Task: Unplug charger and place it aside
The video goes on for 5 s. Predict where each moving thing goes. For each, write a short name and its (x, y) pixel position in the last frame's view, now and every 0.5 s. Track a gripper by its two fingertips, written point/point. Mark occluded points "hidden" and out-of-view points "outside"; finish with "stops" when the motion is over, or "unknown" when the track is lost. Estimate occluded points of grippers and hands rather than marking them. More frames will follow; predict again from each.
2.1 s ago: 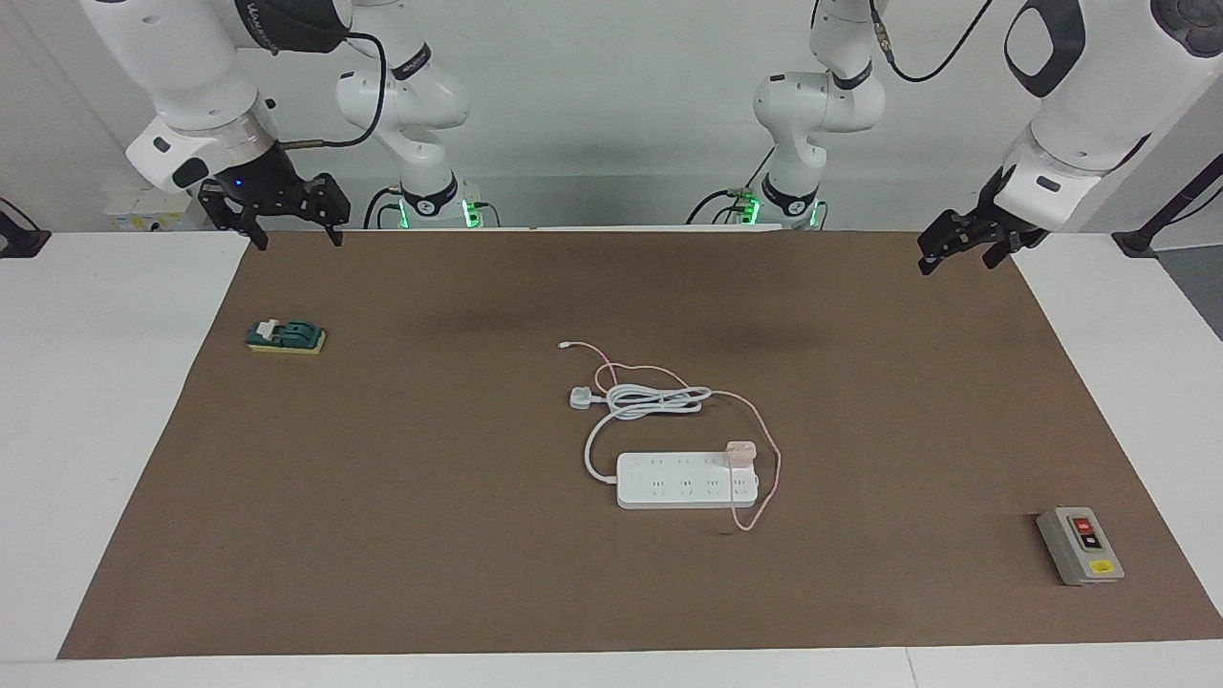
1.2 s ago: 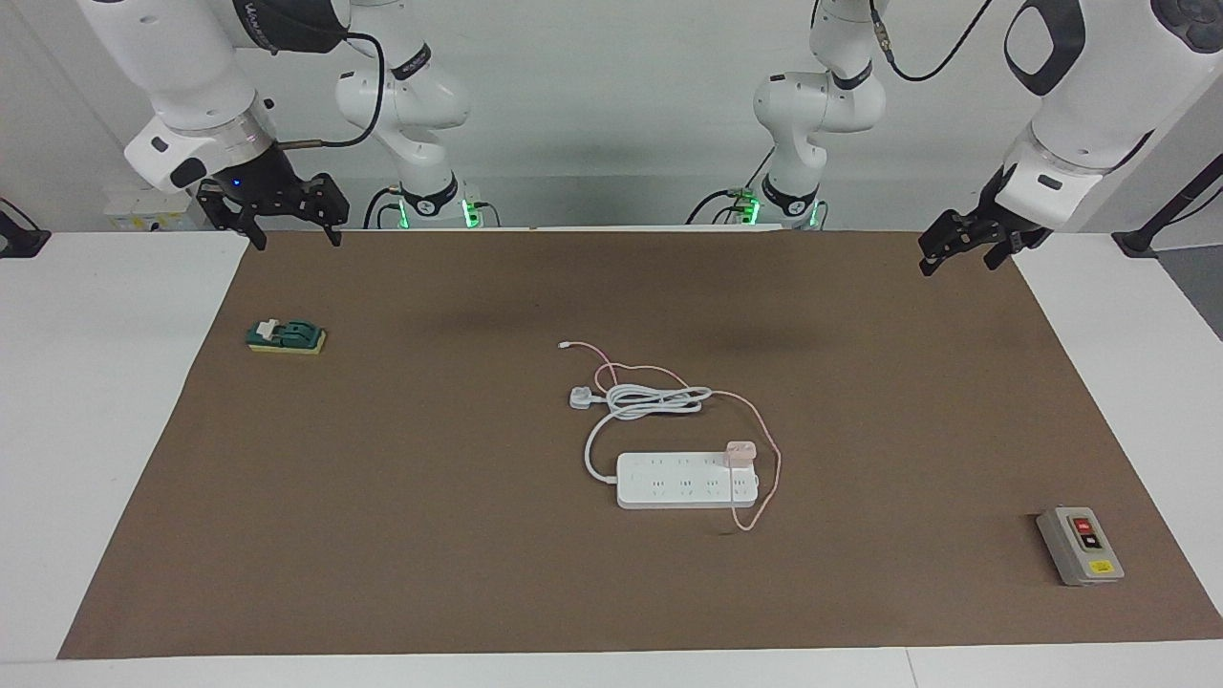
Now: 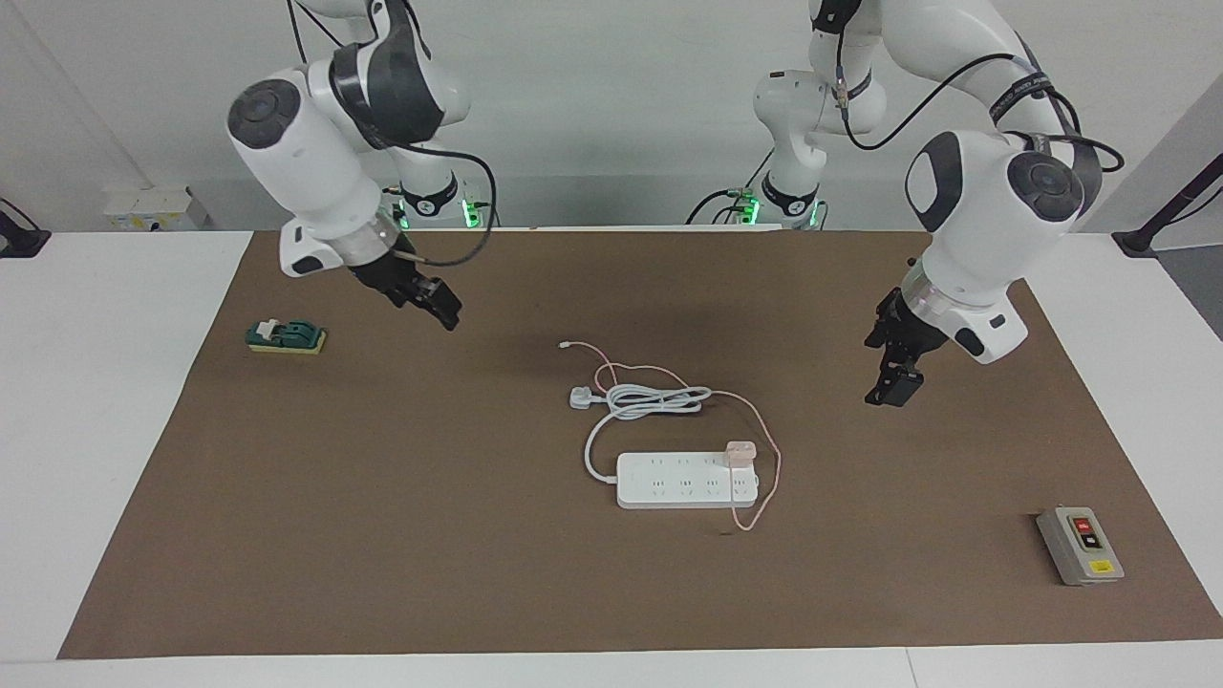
pink charger: (741, 453) (741, 453) (741, 453) (741, 453) (741, 453) (741, 453) (741, 453) (740, 453) (740, 453) (746, 449) (784, 430)
robot's left gripper: (876, 398)/(874, 346) (826, 467)/(806, 414) (796, 490)/(776, 438) (769, 488)/(752, 437) (757, 485)/(742, 434) (750, 482)/(737, 434) (747, 476)/(737, 441) (744, 467)/(739, 450) (744, 467)/(739, 450) (744, 466)/(740, 450) (799, 445)/(794, 427)
robot's right gripper: (404, 303)/(451, 324) (527, 359)/(556, 394) (605, 400)/(623, 442) (627, 418)/(635, 465) (640, 430)/(650, 478) (639, 442)/(652, 490) (635, 455)/(647, 503) stops

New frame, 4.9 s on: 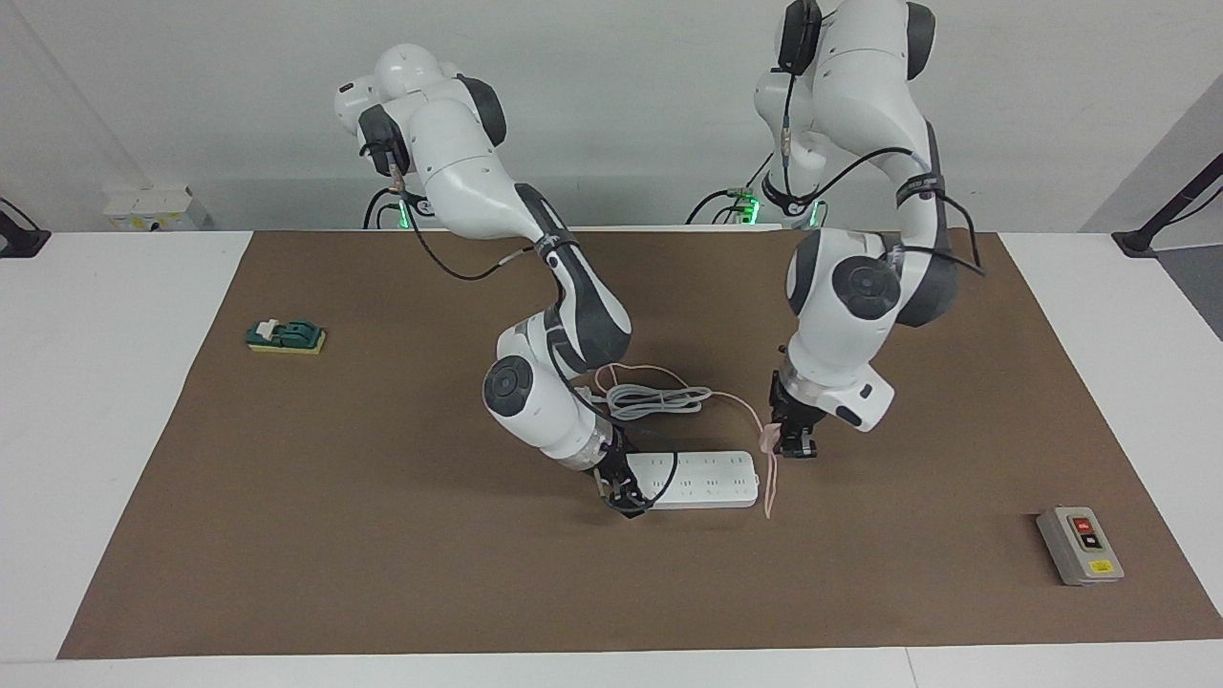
pink charger: (772, 436) (853, 397) (936, 354) (945, 352) (936, 366) (924, 387) stops
robot's left gripper: (782, 451)/(778, 434) (866, 410)/(862, 392) (943, 368)/(942, 351) (950, 366)/(952, 351) (950, 368)/(956, 343) (970, 347)/(993, 312) (970, 275)/(1013, 253) (945, 249)/(999, 238) (920, 249)/(979, 244) (918, 254)/(977, 250) (911, 274)/(969, 269)
robot's right gripper: (635, 458)/(647, 505) (635, 457)/(647, 506) (612, 440)/(626, 492) (526, 393)/(548, 443) (408, 354)/(451, 386) (309, 333)/(379, 338) (259, 258)/(333, 252) stops

